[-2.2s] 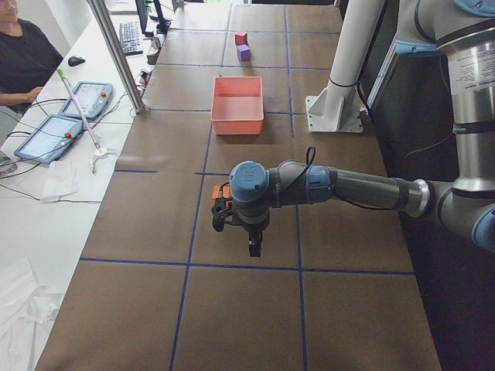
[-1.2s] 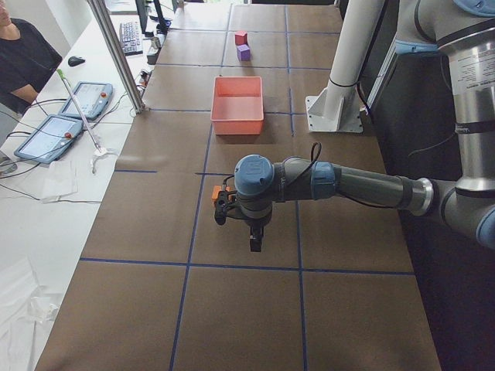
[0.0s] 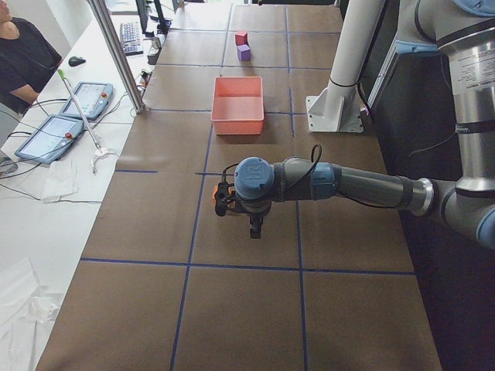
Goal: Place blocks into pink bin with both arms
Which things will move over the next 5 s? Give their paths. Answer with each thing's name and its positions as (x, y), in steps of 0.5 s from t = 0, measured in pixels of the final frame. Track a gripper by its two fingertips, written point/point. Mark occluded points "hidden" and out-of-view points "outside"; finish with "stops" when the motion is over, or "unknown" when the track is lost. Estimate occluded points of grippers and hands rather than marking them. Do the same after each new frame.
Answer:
red block: (241, 39) (241, 39) (241, 39) (241, 39) (241, 39) (240, 38) (237, 36) (232, 29) (238, 52) (243, 75) (245, 88)
robot's left gripper: (257, 230)/(259, 202) (256, 229)/(259, 201) (256, 228)/(259, 200) (256, 227)/(258, 199) (256, 226)/(259, 198) (256, 225)/(259, 197) (256, 225)/(259, 197) (256, 224)/(259, 196) (250, 215)/(256, 189) (246, 200)/(257, 179) (247, 199)/(259, 182)
robot's right gripper: (262, 6)/(259, 0) (250, 21)/(249, 15) (244, 33)/(246, 28) (243, 36)/(248, 31) (242, 39)/(246, 33) (242, 41)/(246, 35) (238, 40)/(240, 36) (233, 33)/(235, 30) (242, 55)/(243, 52) (246, 81)/(247, 77) (246, 89)/(248, 83)

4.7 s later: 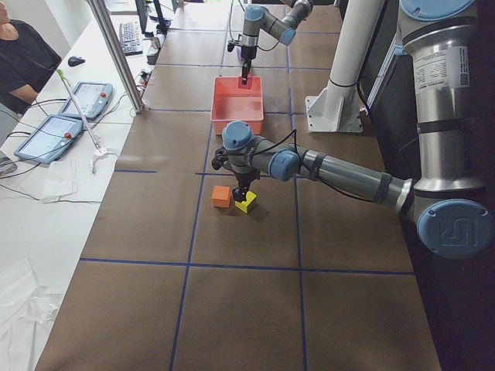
red block: (245, 83) (245, 90) (244, 95) (244, 95) (244, 95) (244, 95) hidden hidden (244, 95) stops
yellow block: (246, 202) (246, 202) (246, 202) (246, 202) (246, 202) (248, 195) (244, 152) (241, 114) (244, 119) stops
robot's left gripper: (245, 199)/(257, 180) (247, 200)/(259, 184) (242, 201)/(255, 186) (241, 203)/(253, 189) (240, 207)/(253, 193) (245, 205)/(254, 195) (244, 158)/(249, 148) (243, 110)/(245, 99) (246, 113)/(248, 98) stops
robot's right gripper: (246, 86)/(247, 81) (246, 87)/(250, 80) (251, 68)/(254, 62) (248, 58)/(253, 53) (248, 56)/(252, 51) (249, 49)/(252, 42) (243, 40)/(246, 32) (238, 35)/(242, 28) (238, 39)/(244, 31) (234, 45)/(244, 39) (236, 48)/(248, 43)

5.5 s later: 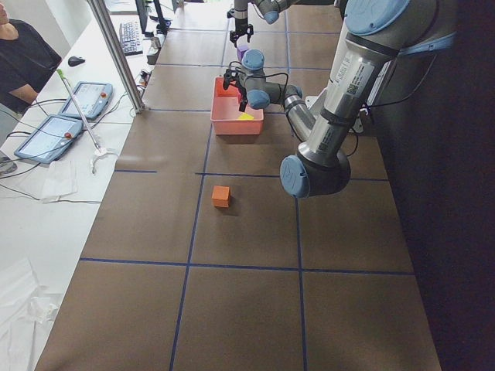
purple block: (244, 53) (244, 53) (243, 52) (242, 49) (244, 56) (247, 69) (250, 83) (250, 100) (247, 105) stops
robot's left gripper: (242, 111)/(246, 95) (243, 109)/(247, 92) (242, 107)/(246, 90) (243, 105)/(247, 88) (248, 111)/(252, 93) (247, 132)/(250, 114) (234, 154)/(237, 135) (228, 176)/(230, 158) (223, 193)/(224, 175) (222, 201)/(224, 183) (221, 204)/(223, 187)
robot's right gripper: (238, 48)/(250, 44) (238, 52)/(250, 47) (241, 56)/(253, 51) (241, 55)/(250, 51) (233, 51)/(242, 49) (243, 68)/(251, 65) (251, 88)/(258, 85) (248, 93)/(257, 89) (247, 77)/(257, 74) (244, 68)/(255, 64) (242, 65)/(253, 62)

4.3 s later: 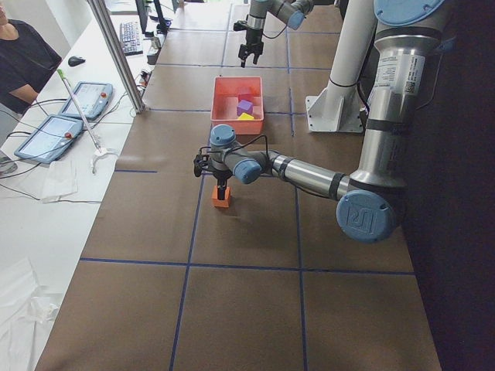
orange block: (221, 196) (221, 195) (221, 193) (223, 156) (234, 113) (232, 107) (226, 115) hidden hidden hidden (228, 118)
robot's left gripper: (222, 199)/(224, 181) (221, 204)/(223, 186) (220, 200)/(222, 185) (220, 155)/(220, 145) (235, 107)/(234, 97) (235, 110)/(234, 100) (234, 110)/(234, 92) (239, 121)/(239, 101) (231, 159)/(232, 136) (221, 205)/(229, 181) (231, 246)/(241, 220)
robot's right gripper: (244, 69)/(256, 66) (243, 66)/(254, 63) (242, 59)/(254, 56) (246, 38)/(257, 35) (248, 30)/(257, 26) (248, 29)/(258, 26) (248, 28)/(258, 25) (250, 21)/(257, 16) (250, 8)/(255, 3) (251, 2)/outside (253, 1)/outside

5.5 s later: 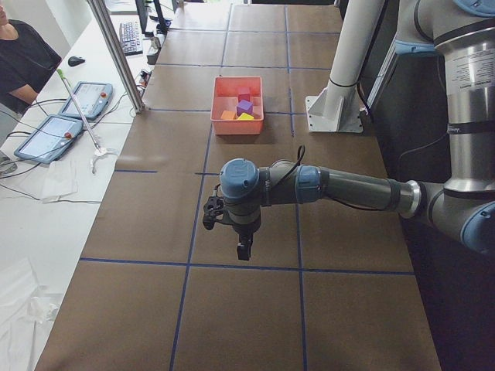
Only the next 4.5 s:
robot's right gripper: (255, 1)/outside (261, 3)/outside (265, 3)/outside (266, 1)/outside stops

